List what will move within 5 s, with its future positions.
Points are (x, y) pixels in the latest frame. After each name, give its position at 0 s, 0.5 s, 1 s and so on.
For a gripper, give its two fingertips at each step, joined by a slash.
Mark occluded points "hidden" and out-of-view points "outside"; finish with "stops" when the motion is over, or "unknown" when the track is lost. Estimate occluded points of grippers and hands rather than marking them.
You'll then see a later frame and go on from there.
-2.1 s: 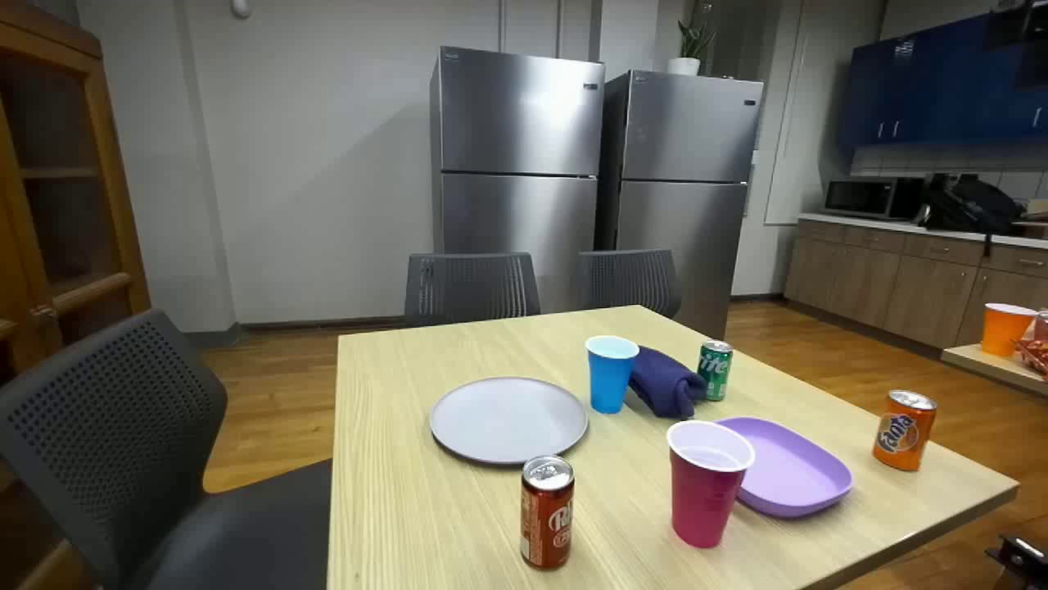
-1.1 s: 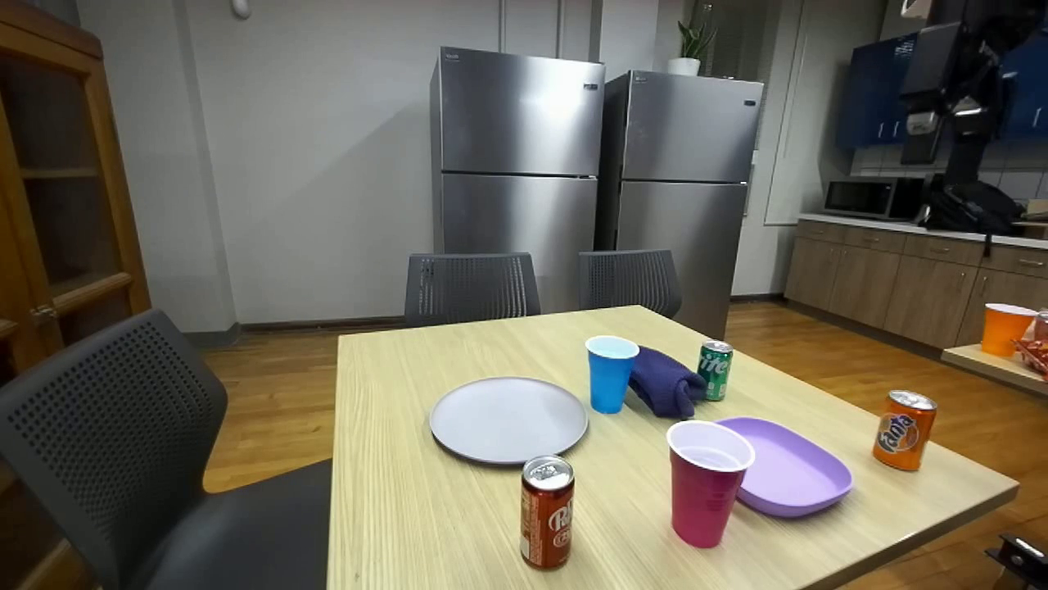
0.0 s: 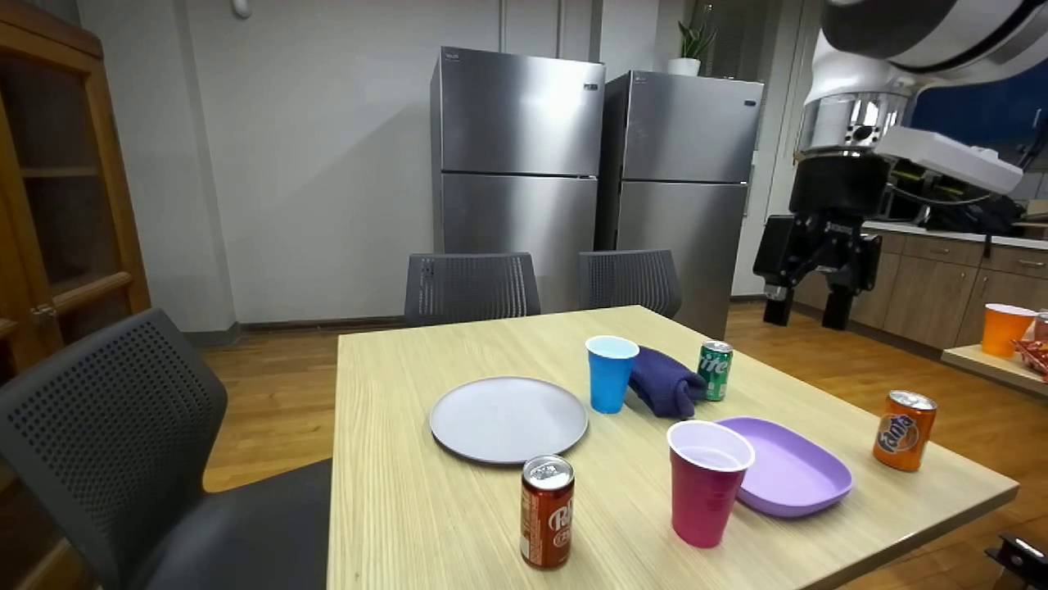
red plastic cup: (706, 482) (706, 482) (706, 482) (706, 482) (706, 482) (707, 482) (705, 475) (689, 449) (673, 423) (642, 400) (609, 392)
gripper: (830, 328)/(778, 324) (801, 381)/(747, 383) (784, 412)/(728, 418) (775, 435)/(718, 444) (770, 450)/(714, 463) (757, 460)/(720, 469) (739, 466)/(735, 467) (731, 453)/(729, 453) (703, 413)/(701, 413) (670, 388)/(668, 388) (634, 381)/(632, 381)

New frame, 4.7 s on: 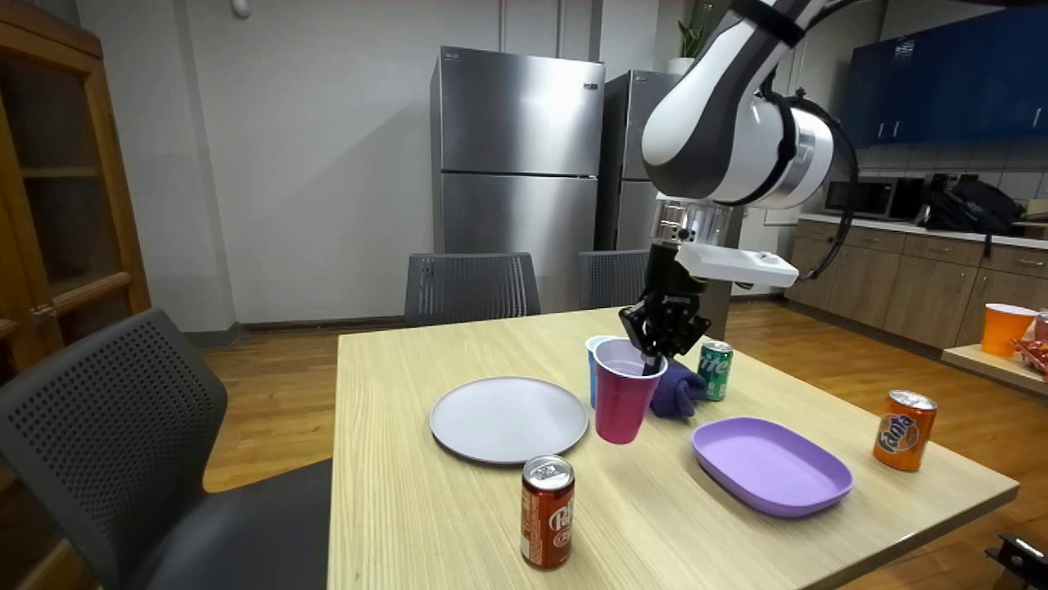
red plastic cup: (626, 390) (595, 394) (567, 397) (559, 402) stops
gripper: (653, 381)/(650, 381) (621, 381)/(619, 381) (592, 390)/(590, 390) (579, 394)/(577, 394) (577, 398)/(571, 398) (591, 392)/(556, 391) (604, 369)/(554, 366) (626, 331)/(578, 325) (644, 319)/(597, 312) (644, 320)/(597, 314) (634, 320)/(589, 314)

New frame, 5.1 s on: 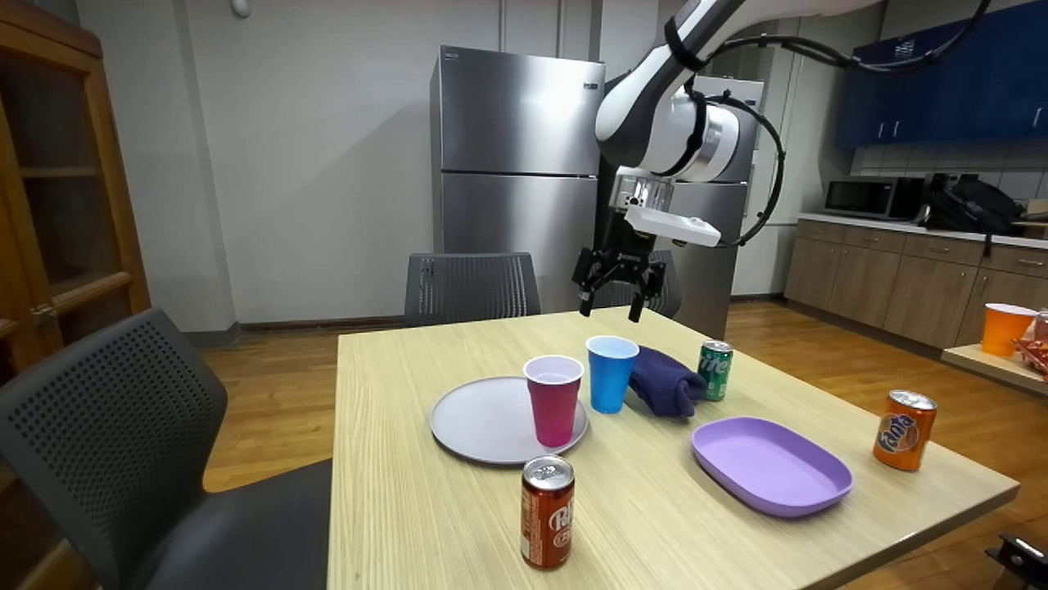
blue plastic cup: (611, 374) (611, 374) (611, 374) (611, 374) (609, 372) (605, 365) (590, 351) (559, 330) (540, 339) (535, 364) (532, 370)
gripper: (631, 320)/(587, 316) (617, 323)/(573, 321) (606, 336)/(562, 336) (600, 349)/(565, 349) (590, 352)/(580, 352) (592, 346)/(590, 346) (578, 328)/(576, 329) (542, 312)/(540, 312) (520, 321)/(518, 322) (517, 344)/(515, 345) (520, 346)/(508, 349)

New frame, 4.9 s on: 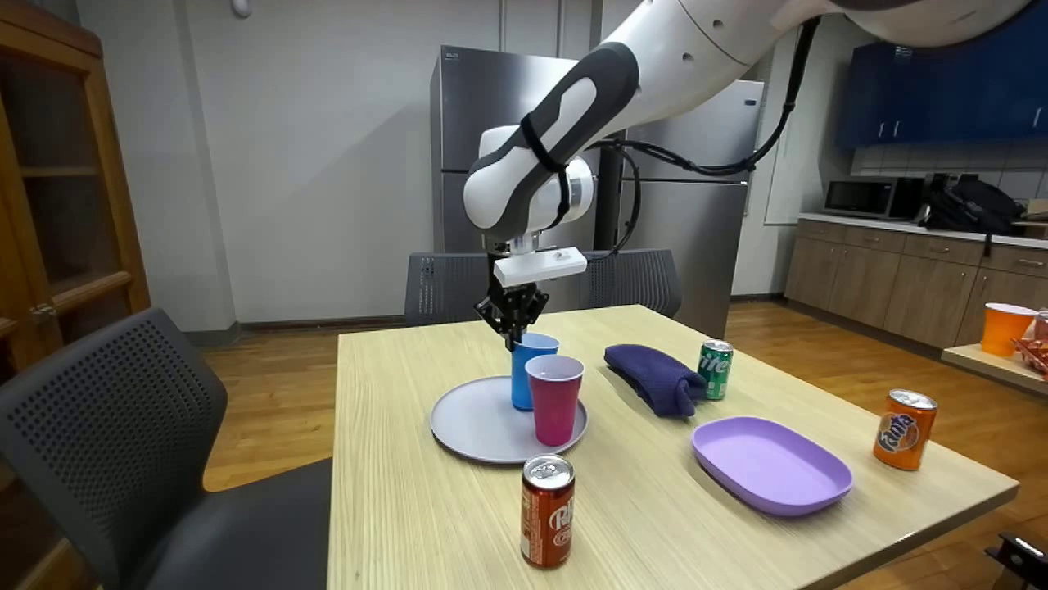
gripper: (517, 347)/(511, 349) (528, 330)/(498, 338) (552, 282)/(510, 291) (592, 270)/(551, 272) (642, 286)/(600, 289) (688, 295)/(645, 298) (738, 310)/(692, 315) (741, 312)/(695, 318) (744, 321)/(698, 327) (749, 333)/(703, 339) (743, 343)/(697, 347)

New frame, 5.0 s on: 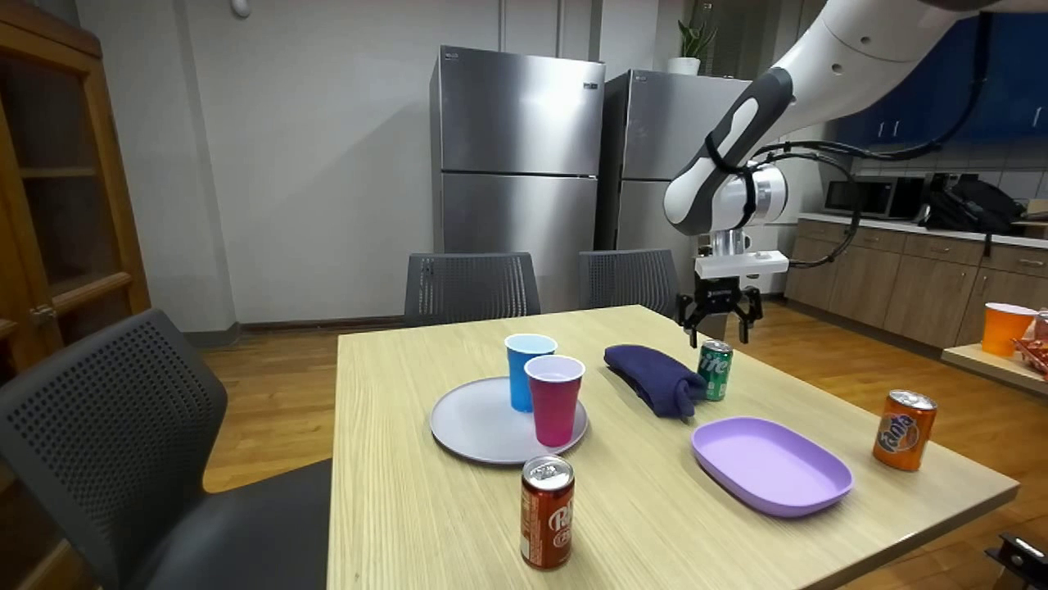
green Sprite can: (714, 370) (714, 370) (714, 370) (714, 370) (714, 370) (715, 369) (721, 356) (725, 351) (732, 363) (745, 380) (745, 402)
gripper: (743, 343)/(697, 347) (740, 344)/(694, 348) (741, 344)/(695, 347) (742, 348)/(696, 352) (737, 354)/(701, 357) (734, 355)/(703, 357) (740, 339)/(709, 342) (742, 331)/(712, 335) (744, 342)/(718, 348) (758, 359)/(735, 368) (758, 379)/(735, 389)

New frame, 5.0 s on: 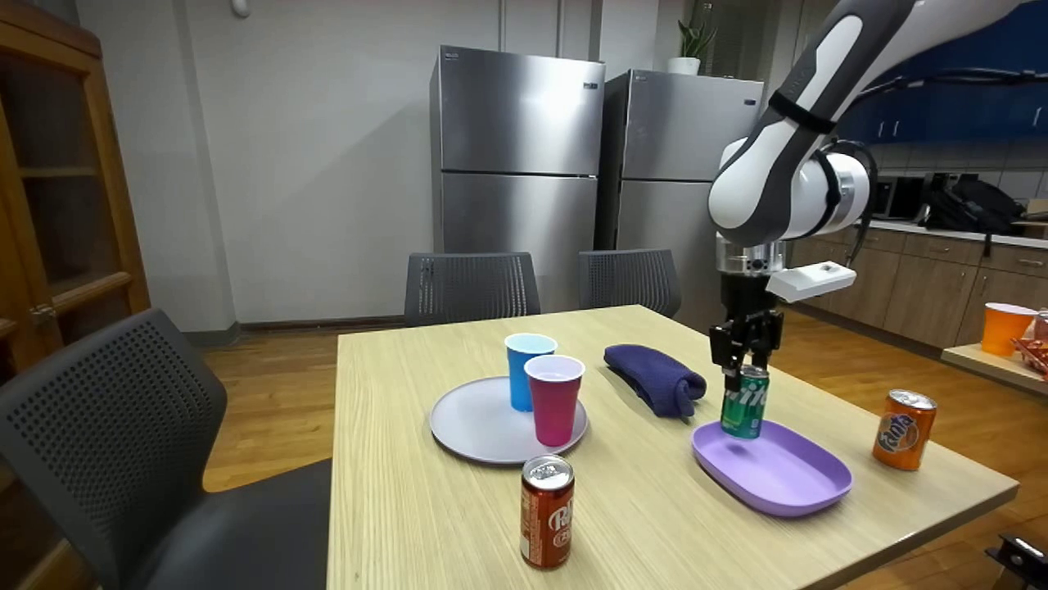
gripper: (758, 379)/(735, 389) (754, 389)/(730, 400) (759, 372)/(723, 388) (770, 342)/(736, 356) (803, 341)/(775, 353) (815, 344)/(788, 356) (824, 344)/(797, 357) (871, 348)/(851, 361) (900, 363)/(884, 380) (910, 381)/(895, 400) (915, 397)/(900, 417)

